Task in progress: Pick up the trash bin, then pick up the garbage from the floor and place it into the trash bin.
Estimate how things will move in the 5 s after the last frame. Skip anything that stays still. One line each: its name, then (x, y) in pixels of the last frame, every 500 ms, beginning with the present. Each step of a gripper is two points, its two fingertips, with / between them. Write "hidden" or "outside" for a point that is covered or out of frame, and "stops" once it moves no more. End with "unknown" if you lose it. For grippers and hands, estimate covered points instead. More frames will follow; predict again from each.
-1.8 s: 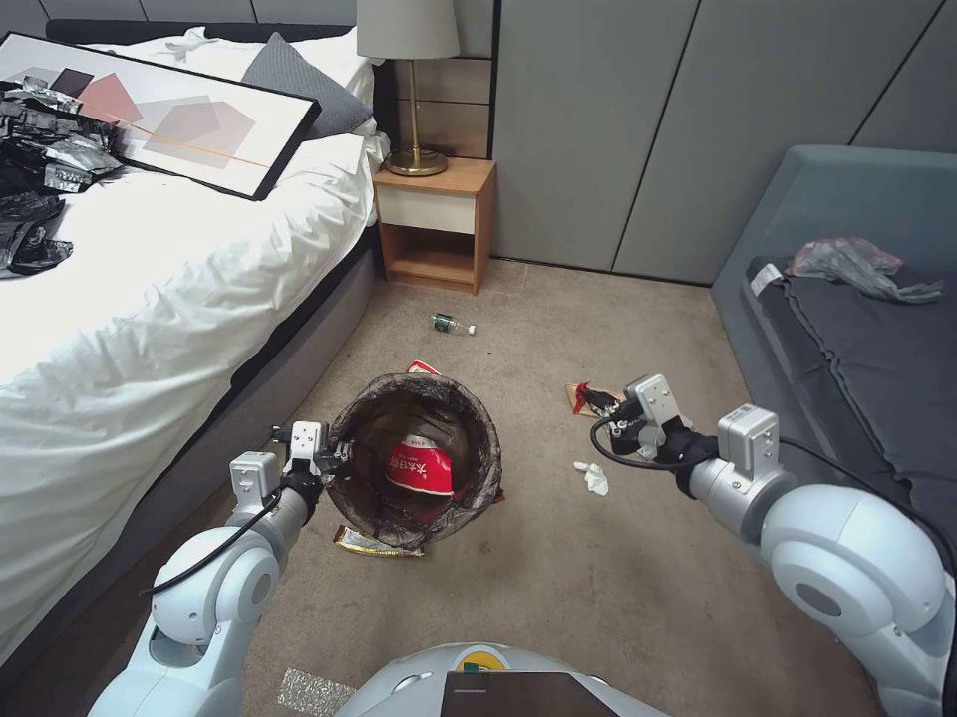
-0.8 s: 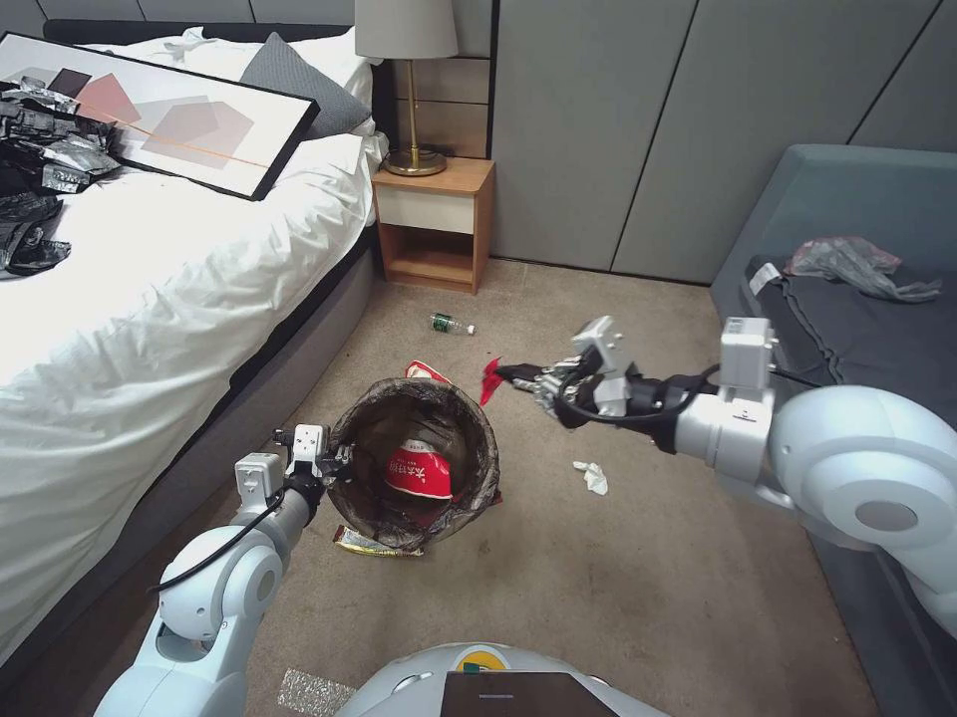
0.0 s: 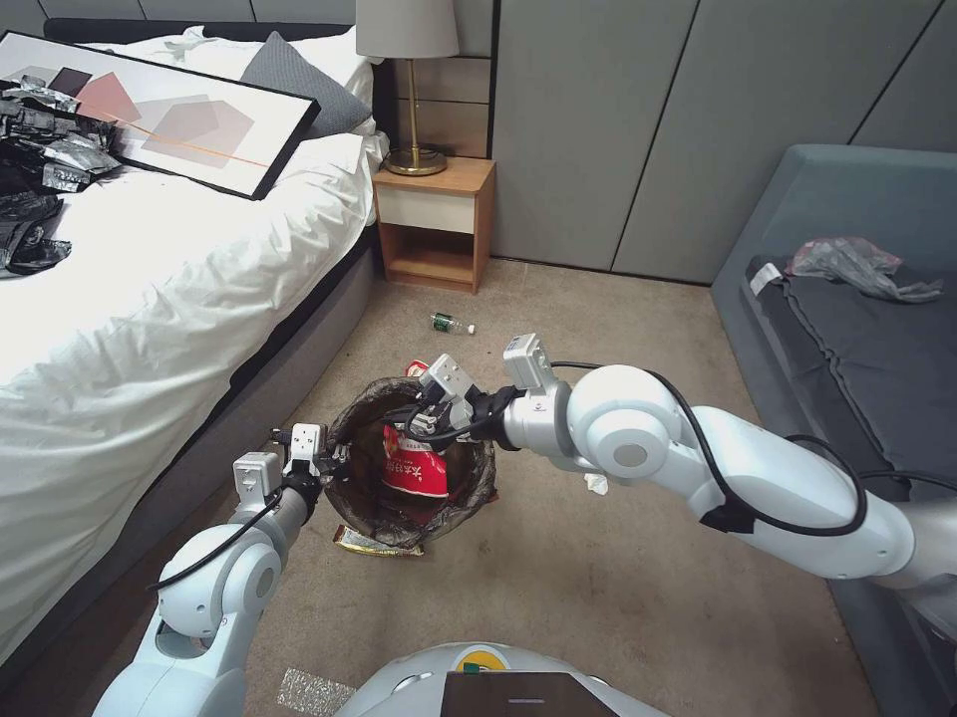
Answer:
small red wrapper: (392, 442) (394, 463) (394, 473) stops
crumpled white tissue: (594, 477) (594, 477) (594, 477) (594, 477) (594, 477) (589, 475) (567, 468) (544, 462) (545, 467) (551, 503) (562, 561)
brown paper bag: hidden hidden (601, 403) (601, 403) (601, 403) (596, 402) (571, 395) (544, 390) (545, 393) (550, 419) (559, 459)
robot's right gripper: (391, 415)/(389, 418) (408, 403)/(382, 430) (543, 281)/(489, 300) (818, 324)/(728, 321) (780, 415)/(701, 400) (749, 414)/(676, 401) (746, 415)/(673, 402) (741, 411)/(668, 400) stops

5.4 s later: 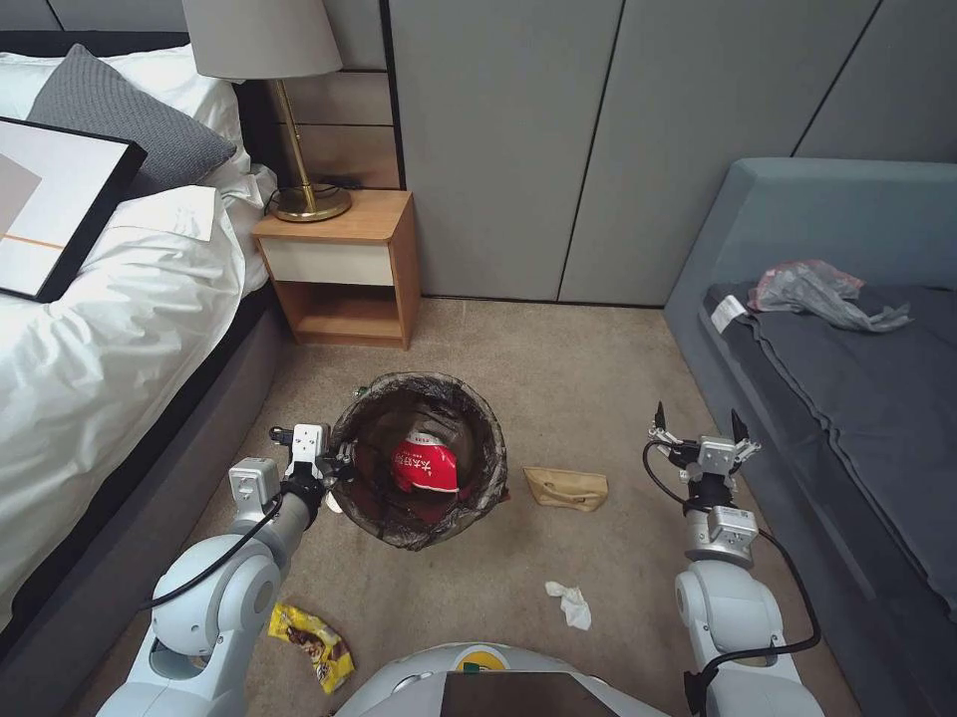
trash bin with black liner: (420, 460) (420, 460) (420, 460) (420, 460) (420, 460) (420, 460) (420, 460) (420, 460) (420, 460) (420, 460) (402, 453)
robot's right gripper: (737, 411)/(665, 402) (737, 412)/(665, 402) (737, 412)/(665, 402) (737, 412)/(665, 402) (737, 412)/(665, 402) (737, 412)/(665, 402) (737, 412)/(665, 402) (737, 412)/(665, 402) (737, 412)/(665, 402) (737, 412)/(665, 402) (705, 415)/(639, 408)

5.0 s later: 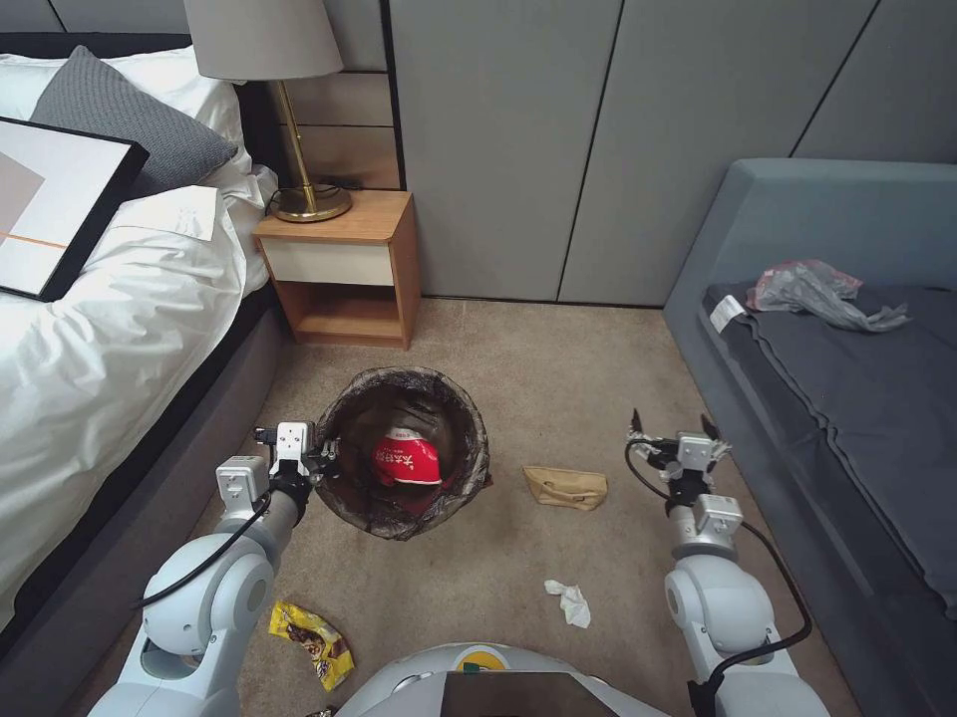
trash bin with black liner: (402, 453) (411, 452) (419, 452) (424, 453) (424, 454) (422, 454) (422, 455) (421, 456) (420, 456) (422, 458) (428, 469)
small red wrapper: (383, 469) (392, 467) (402, 466) (409, 467) (408, 468) (405, 469) (405, 469) (404, 469) (404, 469) (405, 472) (410, 483)
crumpled white tissue: (570, 603) (570, 603) (570, 603) (570, 603) (570, 603) (570, 603) (570, 603) (571, 603) (576, 601) (583, 536) (577, 398)
robot's left gripper: (343, 423)/(344, 423) (348, 422)/(349, 422) (360, 415)/(361, 415) (363, 416)/(363, 416) (363, 418)/(363, 418) (362, 418)/(363, 418) (362, 418)/(362, 418) (361, 419)/(361, 419) (361, 419)/(361, 419) (361, 419)/(361, 419) (376, 435)/(377, 435)
robot's right gripper: (705, 415)/(639, 408) (667, 429)/(607, 424) (617, 498)/(565, 496) (617, 541)/(566, 541) (612, 565)/(562, 565) (607, 582)/(557, 581) (611, 616)/(561, 617) (596, 607)/(572, 608) (584, 607)/(584, 607) (593, 560)/(592, 560) (606, 378)/(605, 378)

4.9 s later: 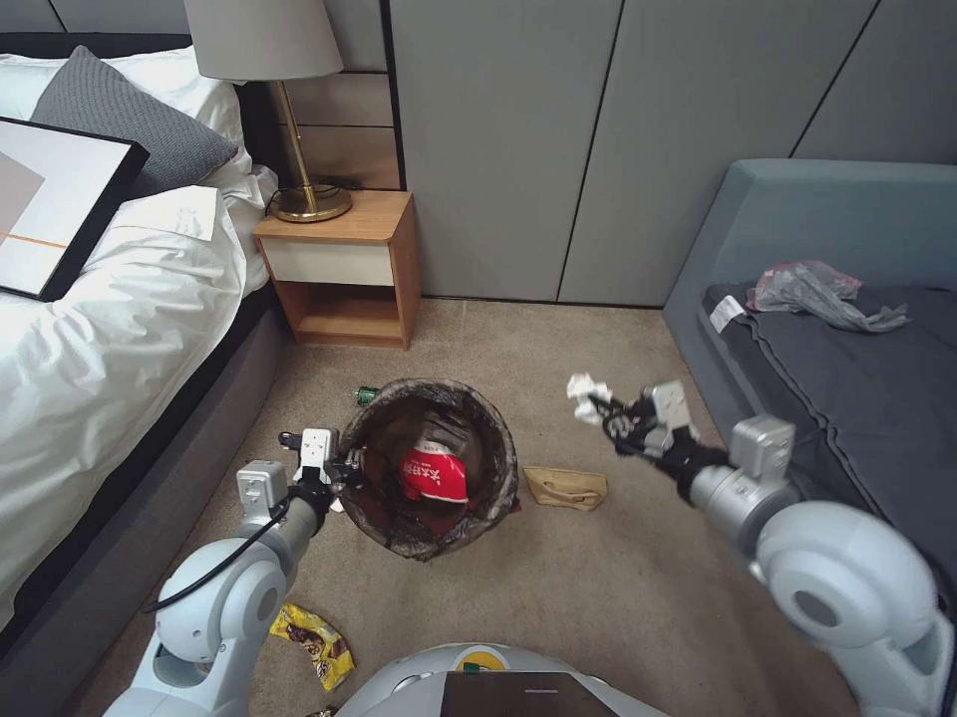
crumpled white tissue: (588, 397) (534, 400) (479, 408) (431, 440) (426, 469) (420, 497) (420, 496) (416, 490) (418, 496) stops
robot's right gripper: (598, 405)/(598, 405) (564, 344)/(563, 344) (487, 403)/(487, 403) (435, 435)/(435, 435) (421, 422)/(414, 430) (436, 402)/(407, 434) (446, 371)/(402, 409) (672, 319)/(611, 324) (658, 382)/(605, 379) (629, 416)/(582, 433) (588, 450)/(554, 483)

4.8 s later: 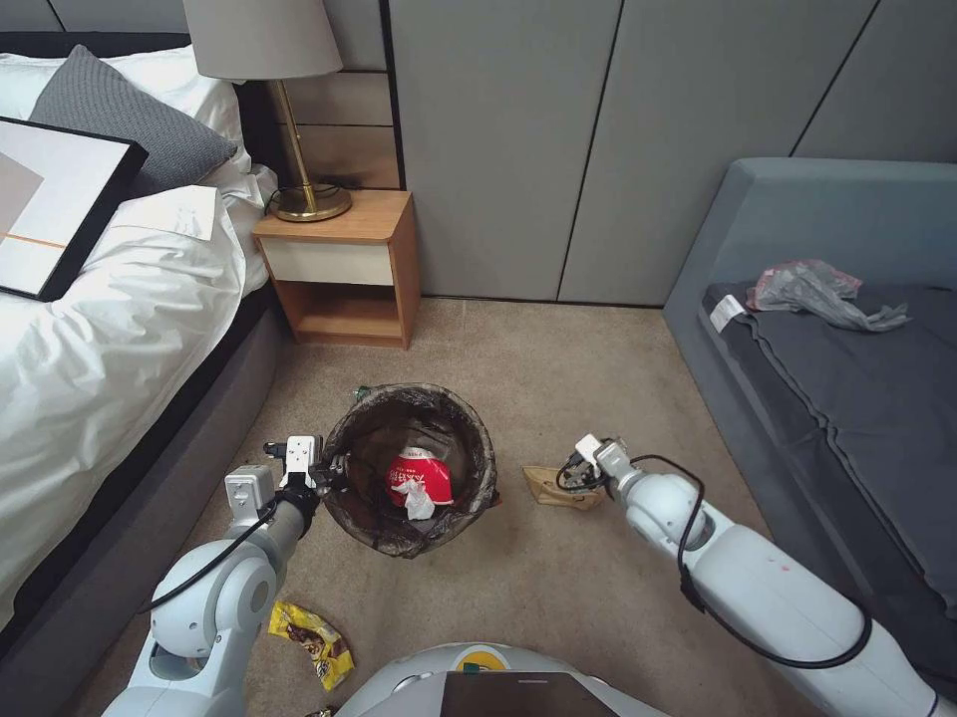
brown paper bag: (567, 487) (567, 487) (567, 487) (567, 487) (566, 487) (565, 488) (557, 455) (544, 400) (486, 366) (403, 417) (379, 441)
robot's right gripper: (603, 439)/(565, 467) (582, 464)/(551, 499) (574, 478)/(546, 515) (580, 483)/(554, 518) (576, 483)/(559, 508) (572, 493)/(568, 498) (568, 485)/(568, 485) (550, 412)/(550, 412) (503, 348)/(503, 349) (405, 439)/(405, 439) (389, 434)/(379, 446)

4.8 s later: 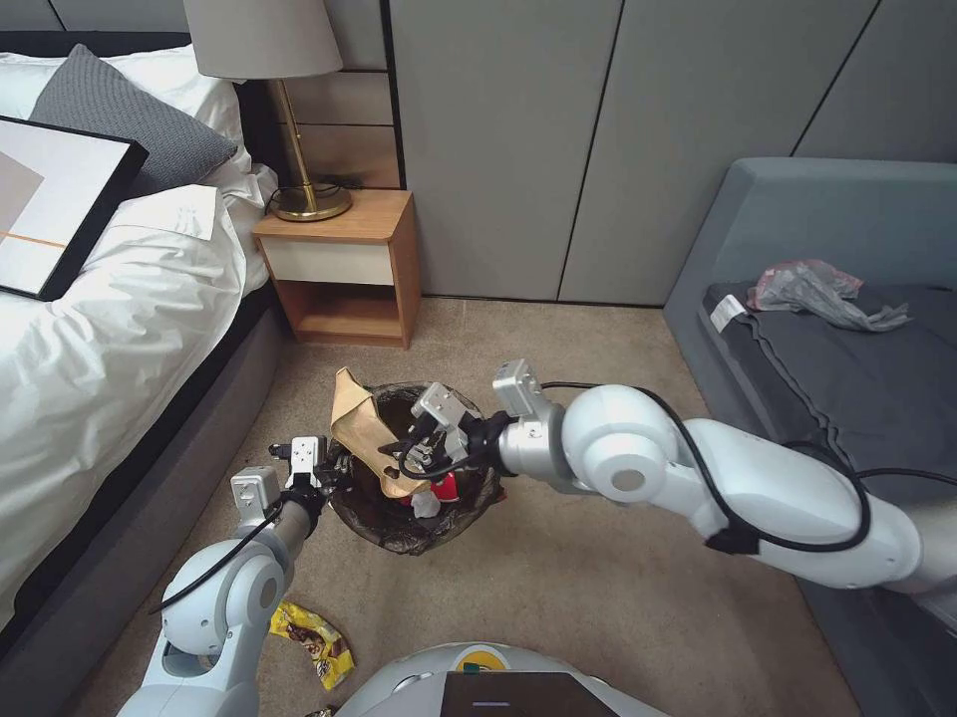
brown paper bag: (374, 435) (386, 451) (398, 467) (405, 476) stops
robot's right gripper: (385, 445)/(385, 445) (407, 420)/(384, 447) (450, 352)/(403, 393) (701, 220)/(625, 235) (789, 334)/(706, 330) (766, 343)/(688, 338) (760, 350)/(684, 343) (750, 353)/(677, 346) (745, 356)/(672, 348) (742, 358)/(670, 350) (732, 363)/(661, 356)

